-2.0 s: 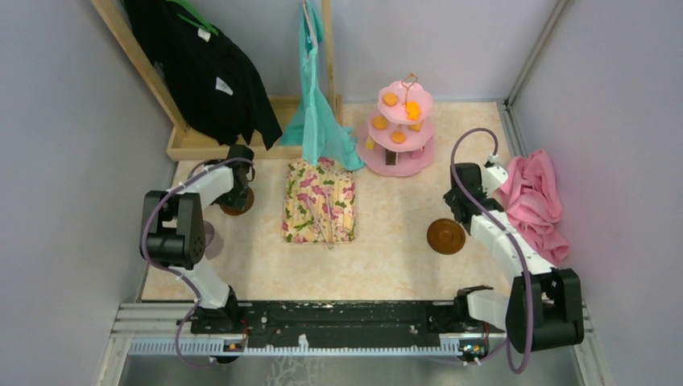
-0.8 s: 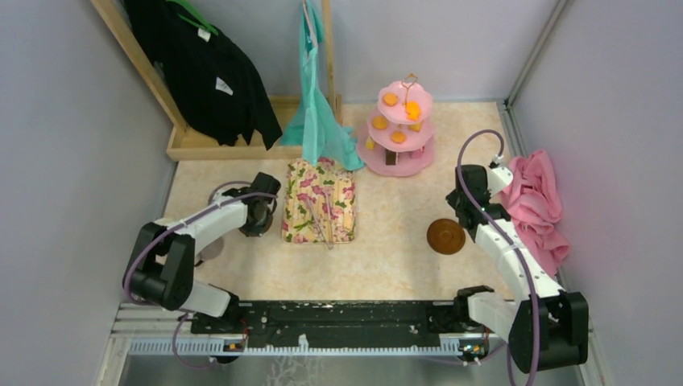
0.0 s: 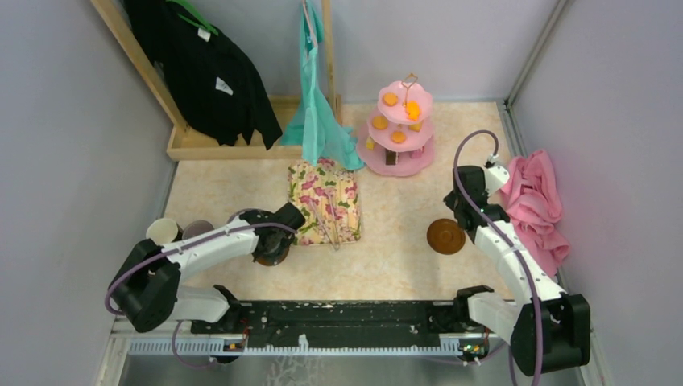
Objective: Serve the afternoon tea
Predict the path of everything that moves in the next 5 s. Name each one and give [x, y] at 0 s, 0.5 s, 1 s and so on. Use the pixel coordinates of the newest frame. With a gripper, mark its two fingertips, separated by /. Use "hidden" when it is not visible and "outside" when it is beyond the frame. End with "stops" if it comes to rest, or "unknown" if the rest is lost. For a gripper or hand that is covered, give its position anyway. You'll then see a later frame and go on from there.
brown wooden saucer: [271, 248] [299, 283] [304, 283] [308, 283] [346, 278] [377, 272] [397, 255] [399, 247] stops
robot's left gripper: [277, 259]/[277, 259] [285, 291]/[285, 291] [308, 290]/[308, 290] [323, 280]/[323, 280] [363, 271]/[363, 271] [391, 267]/[391, 267] [401, 237]/[401, 237] [385, 213]/[385, 213] [382, 214]/[382, 214] [351, 190]/[372, 195] [312, 188]/[340, 189]
robot's right gripper: [455, 197]/[455, 197] [452, 197]/[452, 197] [452, 197]/[452, 197] [456, 199]/[456, 200] [464, 192]/[464, 193] [468, 190]/[468, 191] [470, 189]/[470, 190] [457, 209]/[458, 209] [451, 221]/[451, 221] [418, 225]/[420, 226] [400, 239]/[403, 239]

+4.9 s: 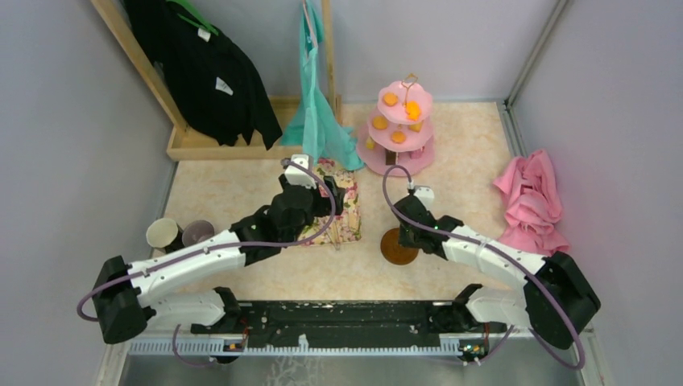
brown wooden saucer: [399, 246] [396, 245] [383, 237] [375, 227] stops
brown wooden saucer: hidden hidden [446, 236] [446, 236] [446, 236] [446, 236] [446, 236] [446, 236] [446, 236] [438, 227] [433, 221]
robot's left gripper: [315, 187]/[343, 189] [299, 188]/[329, 186] [289, 188]/[319, 185] [284, 188]/[314, 183] [284, 188]/[314, 184] [286, 189]/[316, 185] [289, 190]/[318, 187] [294, 194]/[322, 191] [290, 192]/[318, 189] [281, 190]/[309, 184] [278, 189]/[305, 182]
robot's right gripper: [402, 237]/[404, 237] [391, 242]/[396, 242] [379, 230]/[385, 231] [370, 221]/[375, 221] [369, 220]/[375, 220] [374, 211]/[384, 211] [428, 215]/[428, 215] [450, 231]/[450, 231] [447, 235]/[447, 235] [437, 221]/[437, 221] [431, 214]/[431, 214]

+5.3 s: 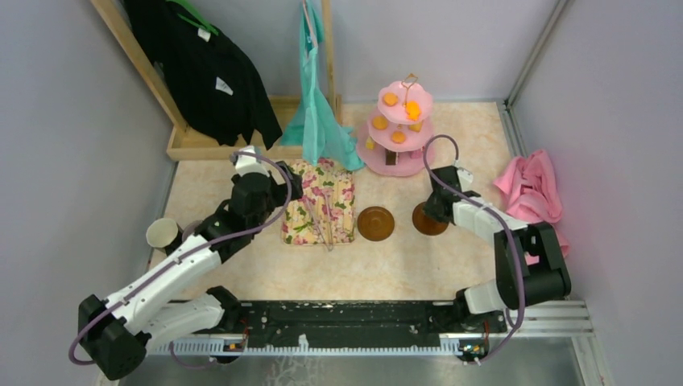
dark mug with cream interior: [166, 237] hidden hidden [166, 237] [166, 237] [166, 237] [166, 237] [166, 237] [166, 237] [166, 233] [159, 208]
robot's left gripper: [270, 185]/[298, 176] [243, 181]/[275, 172] [194, 214]/[225, 197] [176, 244]/[201, 223] [166, 250]/[188, 228] [152, 252]/[173, 227] [152, 238]/[173, 214] [156, 229]/[175, 209] [173, 228]/[180, 221] [177, 225]/[178, 224] [152, 192]/[153, 191]
robot's right gripper: [429, 212]/[431, 213] [417, 194]/[427, 198] [389, 192]/[399, 194] [380, 204]/[391, 204] [378, 208]/[389, 207] [377, 203]/[388, 202] [374, 203]/[385, 202] [368, 204]/[379, 203] stops

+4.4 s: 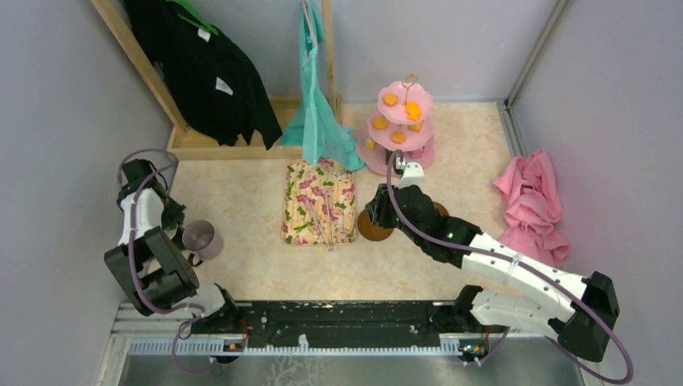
dark mug with cream interior: [166, 237] [160, 211] [192, 194] [235, 191] hidden hidden [377, 194] [376, 202] [376, 209] stops
robot's left gripper: [178, 225]/[178, 225] [152, 195]/[153, 193] [202, 170]/[203, 169] [293, 204]/[294, 204] [360, 223]/[361, 224] [385, 218]/[386, 219] [384, 207]/[385, 208] [382, 214]/[383, 215] [384, 218]/[384, 219] stops
robot's right gripper: [367, 205]/[377, 204] [367, 205]/[378, 204] [380, 200]/[391, 200] [415, 185]/[426, 188] [443, 183]/[454, 187] [465, 176]/[475, 182] [459, 170]/[469, 177] [460, 165]/[469, 171] stops

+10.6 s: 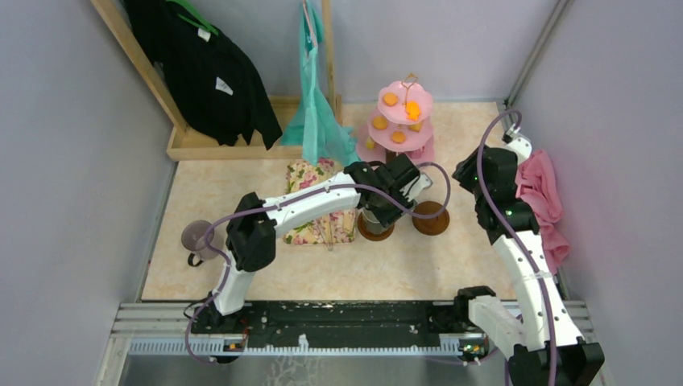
mauve mug: [202, 241] [202, 241] [202, 241] [202, 241] [202, 241] [202, 241] [202, 241] [204, 242] [208, 232] [232, 201] [289, 181]
robot's left gripper: [383, 214]/[392, 225] [374, 189]/[387, 203] [285, 165]/[318, 170] [215, 185]/[242, 169] [202, 222]/[217, 205] [209, 238]/[223, 221] [205, 238]/[219, 221] [218, 230]/[221, 227] [219, 225]/[219, 225] [232, 191]/[232, 191] [309, 179]/[309, 179]
robot's right gripper: [461, 164]/[470, 170] [461, 164]/[470, 170] [462, 162]/[472, 168] [454, 152]/[463, 158] [446, 151]/[454, 156] [442, 155]/[451, 160] [442, 153]/[450, 158] [442, 155]/[450, 160] [442, 156]/[451, 161] [448, 157]/[457, 163] [460, 149]/[469, 155]

